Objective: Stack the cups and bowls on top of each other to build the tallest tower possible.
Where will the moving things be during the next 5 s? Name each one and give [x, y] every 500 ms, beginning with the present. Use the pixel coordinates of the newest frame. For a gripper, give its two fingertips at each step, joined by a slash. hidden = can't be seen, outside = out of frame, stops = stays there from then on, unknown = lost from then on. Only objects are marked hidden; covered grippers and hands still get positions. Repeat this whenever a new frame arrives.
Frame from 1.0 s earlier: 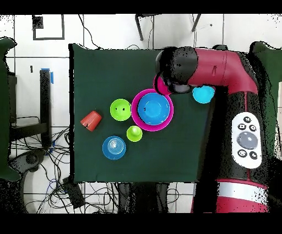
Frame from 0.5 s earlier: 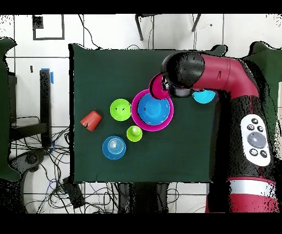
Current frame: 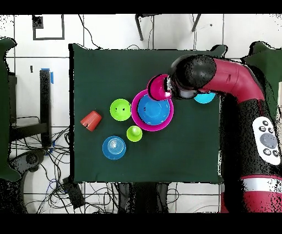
small pink bowl: [160, 87] [154, 91] [152, 91] [152, 91] [149, 91] [146, 89] [145, 87] [146, 85] [150, 83] [154, 81] [154, 78]
gripper: [173, 88]/[173, 88] [165, 92]/[165, 92] [162, 92]/[162, 92] [160, 93]/[160, 93] [158, 93]/[158, 93] [153, 92]/[153, 92] [153, 86]/[153, 86] [153, 86]/[153, 86] [158, 84]/[158, 84] [164, 80]/[164, 80] [164, 77]/[164, 77]

